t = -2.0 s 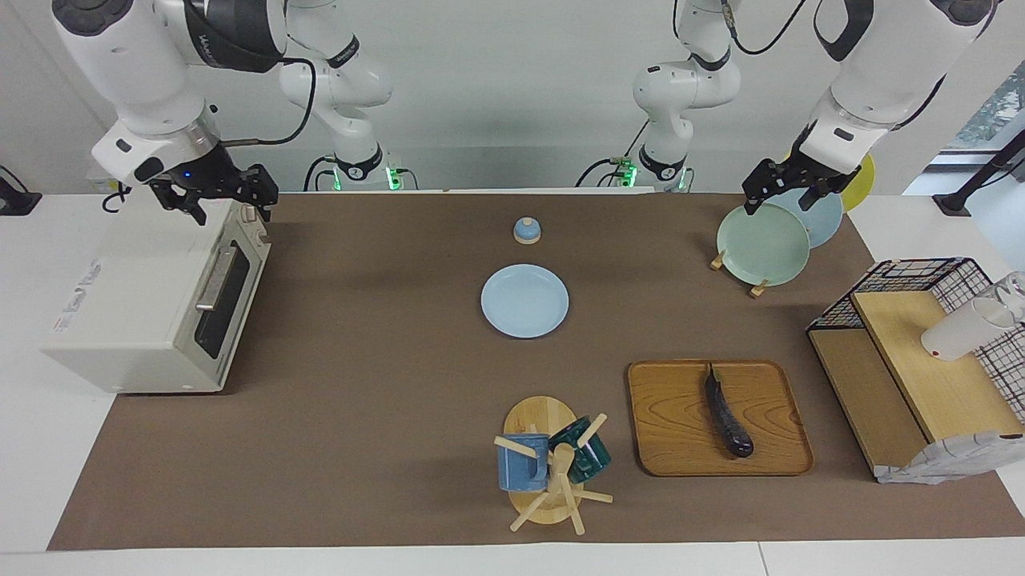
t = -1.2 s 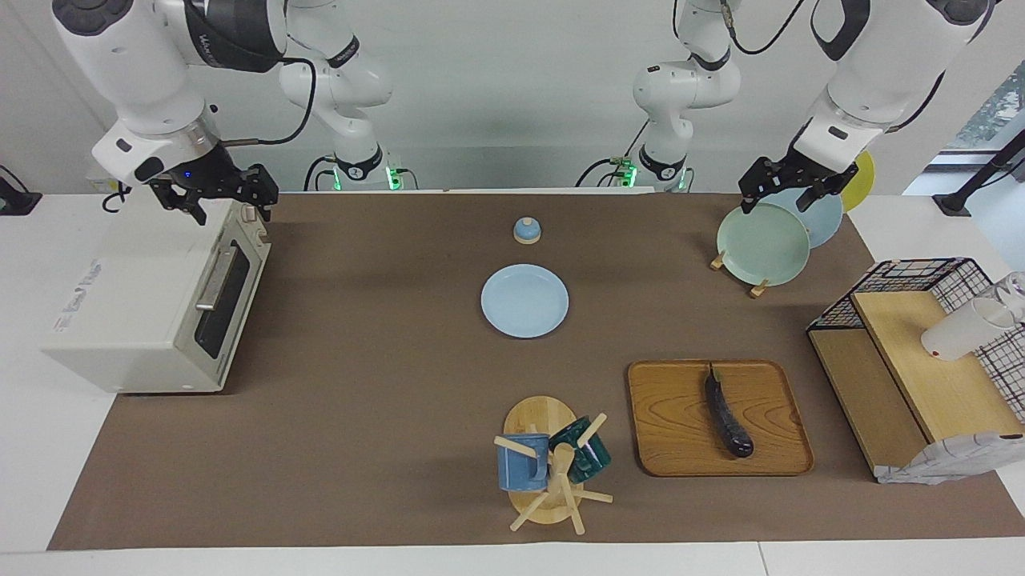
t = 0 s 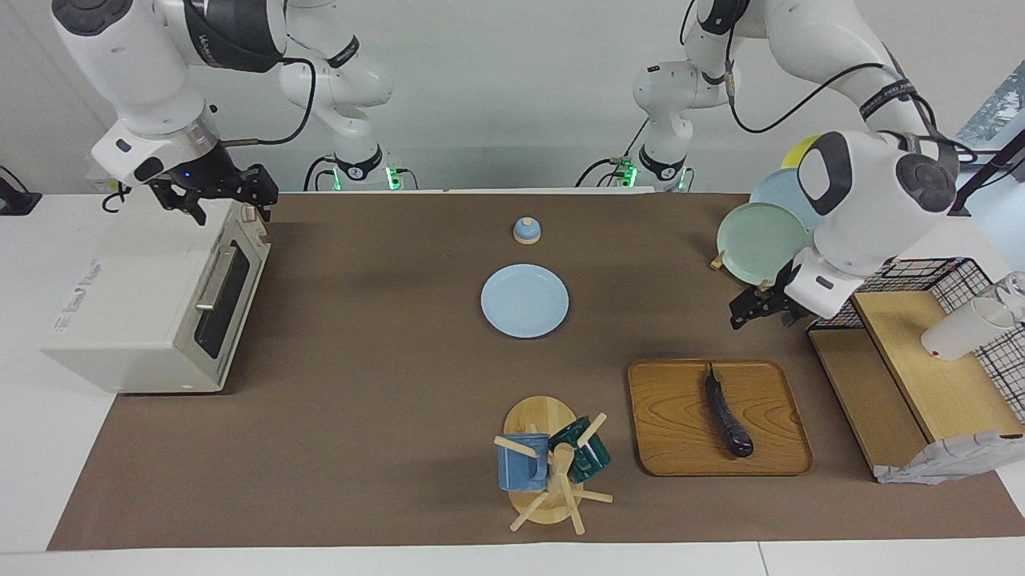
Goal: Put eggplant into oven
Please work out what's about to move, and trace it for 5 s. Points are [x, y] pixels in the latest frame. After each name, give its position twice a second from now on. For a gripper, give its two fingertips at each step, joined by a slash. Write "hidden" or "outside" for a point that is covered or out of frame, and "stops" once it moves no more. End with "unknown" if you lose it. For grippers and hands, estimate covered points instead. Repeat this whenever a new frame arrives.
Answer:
dark purple eggplant: [727, 414] [727, 414] [727, 414] [727, 414] [726, 413] [713, 350] [604, 318] [554, 310] [544, 306] [536, 307] [522, 303]
oven door with glass window: [229, 299] [229, 299] [229, 299] [229, 299] [229, 299] [229, 299] [230, 300] [240, 303] [265, 318] [278, 323] [279, 323]
robot's left gripper: [738, 329]/[784, 326] [709, 400]/[752, 397] [698, 405]/[741, 404] [700, 406]/[726, 405] [711, 401]/[723, 402] [698, 334]/[711, 334] [587, 305]/[600, 305] [541, 305]/[553, 305] [531, 299]/[543, 300] [521, 296]/[548, 297] [544, 308]/[586, 306]
robot's right gripper: [204, 220]/[264, 217] [204, 220]/[264, 217] [224, 230]/[264, 227] [263, 244]/[264, 244] [245, 252]/[245, 252] [222, 265]/[223, 265] [222, 268]/[223, 268] [270, 279]/[270, 279] [314, 307]/[314, 307] [325, 321]/[325, 321] [378, 309]/[383, 309]

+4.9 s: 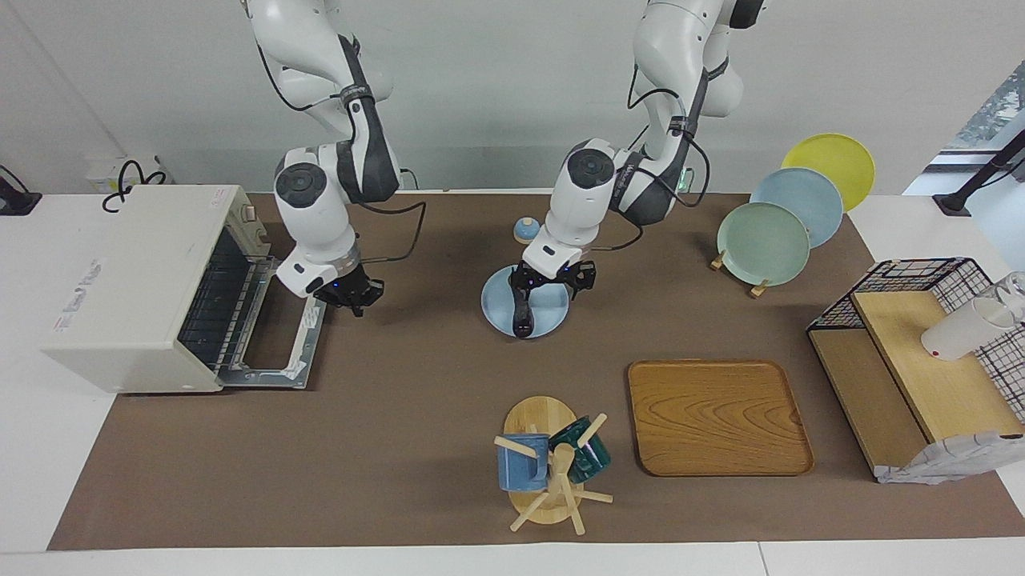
dark purple eggplant: [522, 304] [520, 301] [520, 301] [520, 301] [520, 301] [520, 300] [520, 298] [475, 303] [367, 306] [277, 303] [230, 309]
light blue plate: [525, 301] [525, 301] [525, 301] [525, 301] [525, 301] [525, 300] [525, 298] [480, 303] [374, 306] [285, 303] [238, 310]
robot's left gripper: [527, 301]/[569, 300] [654, 312]/[701, 312] [728, 282]/[778, 281] [737, 230]/[789, 228] stops
robot's right gripper: [359, 314]/[360, 314] [452, 279]/[469, 278] [574, 274]/[590, 273] [579, 286]/[600, 285] [566, 293]/[591, 291] [563, 295]/[583, 293] [563, 294]/[564, 294] [523, 301]/[524, 301] [423, 308]/[424, 309] [329, 302]/[331, 303] [283, 306]/[285, 306]

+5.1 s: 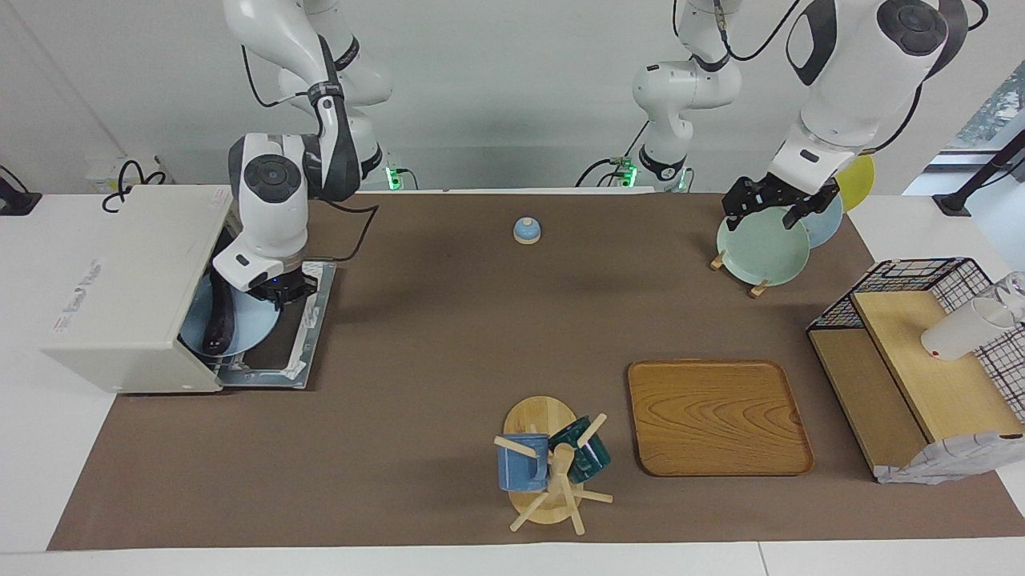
dark purple eggplant: [219, 312] [221, 310] [218, 307] [215, 304] [213, 301] [213, 301] [213, 301] [213, 301] [213, 301] [200, 298] hidden
light blue plate: [227, 314] [229, 312] [227, 309] [225, 305] [223, 302] [223, 302] [223, 302] [223, 302] [221, 302] [208, 299] [189, 299]
oven door with glass window: [279, 323] [279, 323] [279, 323] [279, 323] [279, 323] [279, 323] [279, 323] [279, 323] [278, 323] [264, 317] [236, 302]
robot's right gripper: [278, 308]/[280, 308] [278, 306]/[280, 306] [265, 302]/[266, 302] [269, 300]/[274, 300] [279, 296]/[290, 296] [331, 316]/[331, 316] [336, 327]/[337, 327] [334, 327]/[334, 327] [325, 327]/[326, 327] [311, 314]/[312, 314] [254, 288]/[255, 288]

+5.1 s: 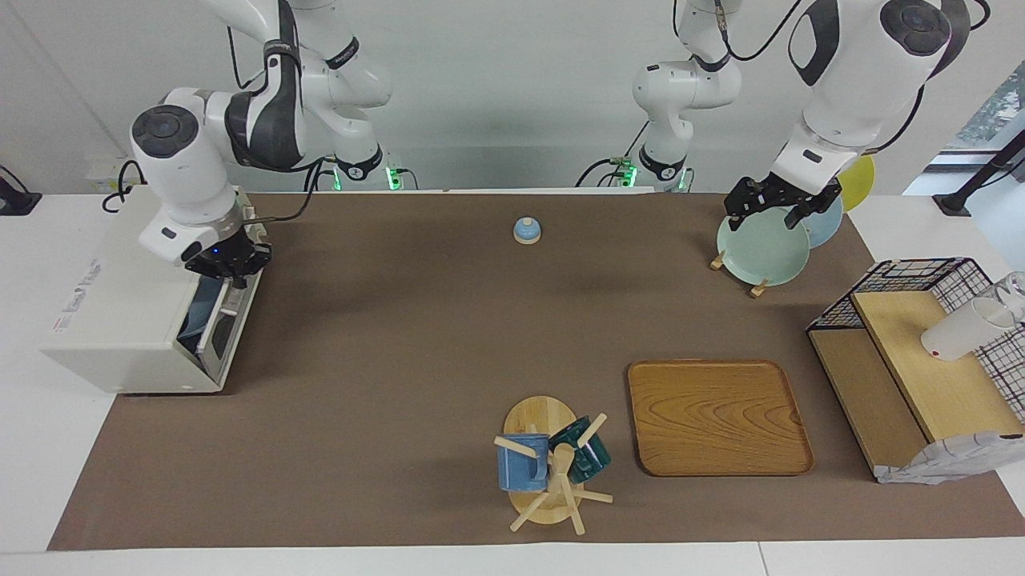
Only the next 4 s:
robot's right gripper: [242, 284]/[242, 284] [212, 264]/[213, 264] [226, 238]/[228, 238] [212, 231]/[256, 226] [227, 226]/[285, 220] [219, 225]/[278, 220] [218, 228]/[276, 223] [222, 227]/[280, 223] [209, 225]/[267, 224]

